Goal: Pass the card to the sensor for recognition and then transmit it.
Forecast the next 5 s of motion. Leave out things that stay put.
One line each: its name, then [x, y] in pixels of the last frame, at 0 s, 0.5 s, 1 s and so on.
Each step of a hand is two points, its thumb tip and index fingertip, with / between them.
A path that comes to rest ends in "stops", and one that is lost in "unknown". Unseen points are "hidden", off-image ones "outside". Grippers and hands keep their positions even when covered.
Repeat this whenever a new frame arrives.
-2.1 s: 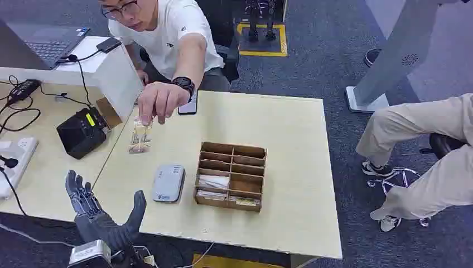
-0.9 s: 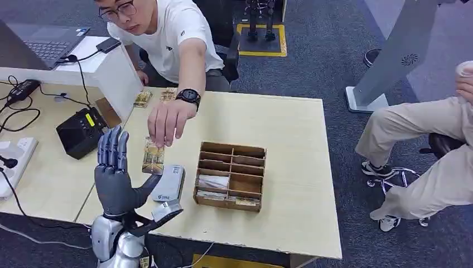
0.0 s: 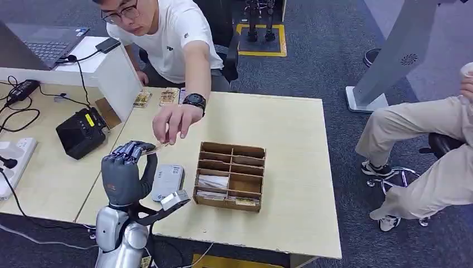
gold printed card: [153, 150] [153, 149] [154, 152] [155, 159] [159, 171] [159, 190] [160, 198] [162, 206] [163, 207] [157, 199] [158, 182]
white handheld device: [470, 70] [469, 82] [466, 113] [453, 125] [442, 142] [439, 150] [439, 151] [439, 153] [440, 146] [437, 118] [421, 109]
robot hand: [152, 153]/[154, 146] [152, 153]/[154, 146] [153, 156]/[154, 149] [155, 162]/[157, 155] [158, 174]/[160, 168] [159, 192]/[161, 186] [161, 200]/[161, 193] [162, 207]/[162, 201] [163, 210]/[163, 203] [158, 202]/[157, 196] [161, 186]/[158, 179]
middle human hand with watch: [160, 138]/[163, 143] [188, 94]/[196, 112] [186, 86]/[193, 100] [191, 99]/[191, 113] [194, 101]/[191, 113] [194, 101]/[191, 113] [193, 101]/[191, 113] [193, 101]/[191, 113] [167, 126]/[169, 145] [160, 150]/[163, 170] [161, 157]/[163, 171]
human hand on the right: [470, 73]/[461, 80] [469, 85]/[462, 92] [463, 115]/[457, 121] [451, 127]/[444, 135] [443, 144]/[434, 151] [440, 151]/[431, 157] [439, 149]/[429, 157] [439, 148]/[428, 157] [441, 138]/[431, 149] [433, 117]/[425, 124] [417, 110]/[411, 117]

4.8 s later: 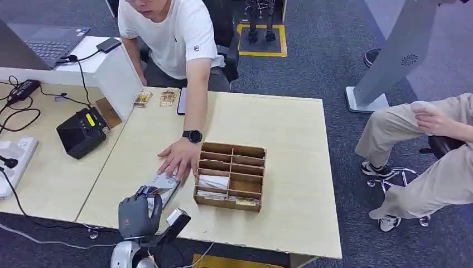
gold printed card: [154, 192] [163, 167] [171, 172] [176, 180] [179, 182] [185, 183] [186, 181] [187, 180] [183, 157] [176, 126] [173, 111]
grey card sensor: [158, 190] [177, 187] [179, 188] stops
white handheld device: [425, 108] [415, 110] [416, 119] [417, 122] [416, 124] [416, 122] [426, 99] [436, 76] [433, 57] [427, 45] [432, 44]
robot hand: [157, 195]/[155, 189] [166, 171]/[163, 164] [172, 175]/[171, 169] [176, 183]/[174, 175] [179, 185]/[178, 177] [187, 185]/[185, 177] [187, 184]/[184, 176] [188, 183]/[184, 174] [183, 161]/[178, 153] [176, 131]/[169, 122] [173, 117]/[165, 108]
middle human hand with watch: [158, 155]/[158, 173] [166, 160]/[171, 169] [172, 161]/[175, 170] [173, 158]/[175, 172] [174, 158]/[175, 172] [175, 158]/[177, 171] [176, 157]/[177, 169] [177, 157]/[178, 168] [178, 134]/[185, 145] [183, 114]/[186, 123] [186, 109]/[182, 116]
human hand on the right: [421, 110]/[415, 115] [410, 111]/[405, 118] [412, 118]/[406, 124] [413, 120]/[408, 128] [412, 122]/[405, 129] [416, 119]/[406, 126] [429, 96]/[416, 103] [442, 74]/[425, 80] [441, 53]/[421, 60] [436, 41]/[414, 47] [448, 43]/[427, 49]

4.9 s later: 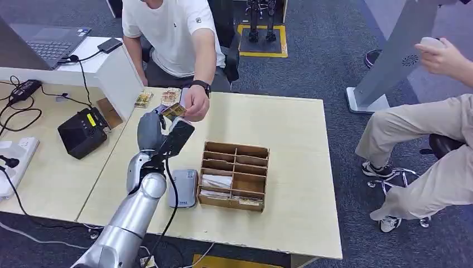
gold printed card: [174, 111] [169, 112] [157, 133] [160, 128] [164, 123] [168, 119] stops
white handheld device: [432, 44] hidden hidden hidden hidden [460, 49] stops
robot hand: [174, 117]/[166, 108] [170, 118]/[162, 109] [158, 136]/[147, 130] [162, 132]/[151, 125] [166, 128]/[156, 121] [170, 124]/[160, 116] [172, 124]/[162, 115] [171, 123]/[161, 115] stops
middle human hand with watch: [186, 109]/[183, 115] [184, 112]/[181, 116] [164, 117]/[174, 130] [170, 117]/[176, 128] [176, 117]/[178, 126] [182, 116]/[180, 124] [183, 115]/[181, 123] [182, 114]/[180, 123] stops
human hand on the right: [442, 39]/[416, 47] [472, 56]/[469, 61] outside outside outside [464, 41]/[444, 49] [466, 42]/[446, 50] [468, 43]/[448, 50] [469, 45]/[449, 53] stops

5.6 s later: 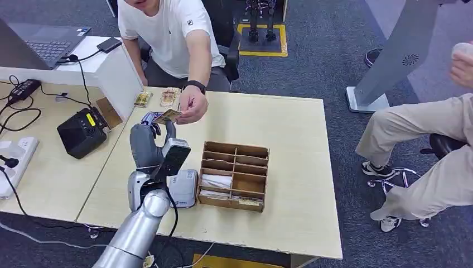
gold printed card: [167, 117] [166, 117] [165, 118] [166, 120] [166, 120] [164, 120] [163, 120] [162, 120] [162, 120] [161, 121] [157, 121]
robot hand: [169, 121]/[159, 114] [168, 122]/[158, 115] [167, 123]/[158, 116] [167, 124]/[158, 117] [166, 124]/[158, 117] [165, 124]/[156, 117] [164, 124]/[155, 117] [163, 124]/[155, 118] [163, 124]/[154, 118] [162, 125]/[153, 119] [159, 126]/[149, 120]
middle human hand with watch: [180, 113]/[177, 121] [179, 113]/[176, 122] [178, 115]/[176, 123] [178, 116]/[175, 124] [178, 116]/[174, 124] [176, 115]/[173, 124] [176, 115]/[172, 124] [175, 115]/[171, 124] [175, 116]/[171, 125] [174, 117]/[170, 127] [171, 118]/[167, 127]
human hand on the right: [470, 44]/[453, 56] [469, 46]/[450, 55] [469, 48]/[450, 54] [470, 48]/[453, 53] [465, 50]/[454, 58] [460, 50]/[453, 59] [460, 51]/[454, 60] [460, 52]/[454, 62] [460, 52]/[455, 62] [468, 50]/[452, 54] [468, 51]/[450, 56]

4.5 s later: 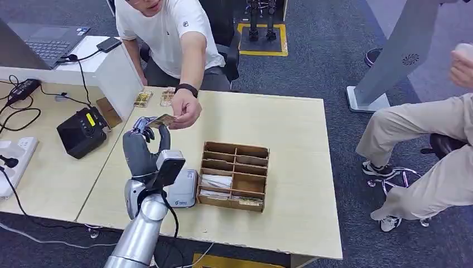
gold printed card: [161, 121] [157, 121] [155, 121] [157, 120] [158, 119] [160, 118] [159, 118] [155, 119] stops
white handheld device: [465, 52] [464, 54] [463, 55] [462, 58] [462, 60] [463, 60] [464, 59] [465, 60] [464, 61] stops
robot hand: [162, 125]/[154, 119] [159, 126]/[149, 120] [157, 126]/[146, 120] [159, 125]/[148, 120] [162, 124]/[149, 119] [163, 124]/[151, 118] [162, 124]/[150, 118] [159, 124]/[147, 119] stops
human hand on the right: [468, 50]/[452, 54] [468, 51]/[450, 56] [469, 52]/[448, 58] [469, 54]/[448, 59] [469, 56]/[447, 61] [469, 56]/[448, 62] [470, 56]/[451, 63] [470, 56]/[451, 63] [468, 54]/[449, 63] [466, 54]/[447, 64] [464, 56]/[446, 66]

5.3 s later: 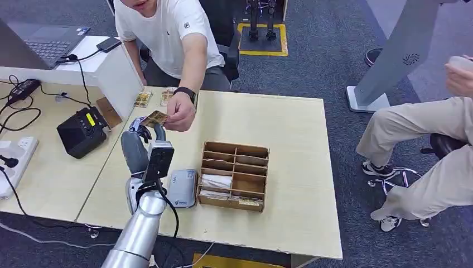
gold printed card: [154, 119] [154, 119] [153, 119] [152, 119] [146, 118] [126, 117] [101, 118] [111, 118] [141, 121] [147, 123] [148, 123]
white handheld device: [461, 64] [462, 63] [463, 63] [467, 61] [472, 58] hidden hidden [469, 59] [465, 64] stops
robot hand: [157, 124]/[146, 119] [156, 124]/[144, 119] [154, 124]/[143, 119] [153, 125]/[141, 119] [148, 123]/[135, 119] [128, 121]/[113, 119] [103, 123]/[87, 122] [113, 122]/[98, 120] [143, 126]/[130, 122] [149, 127]/[137, 123] [149, 128]/[137, 123]
middle human hand with watch: [169, 116]/[165, 124] [165, 114]/[166, 125] [162, 112]/[168, 126] [184, 107]/[190, 118] [207, 117]/[213, 118] [205, 119]/[211, 121] [199, 117]/[205, 119] [172, 107]/[176, 117] [152, 113]/[155, 124] [161, 118]/[160, 127] [161, 118]/[160, 127]
human hand on the right: [464, 56]/[446, 67] [466, 57]/[447, 66] [468, 58]/[448, 65] [471, 57]/[458, 64] [472, 56]/[467, 62] outside outside [470, 58]/[459, 62] [469, 61]/[450, 66] [470, 63]/[455, 69] [471, 64]/[456, 70]

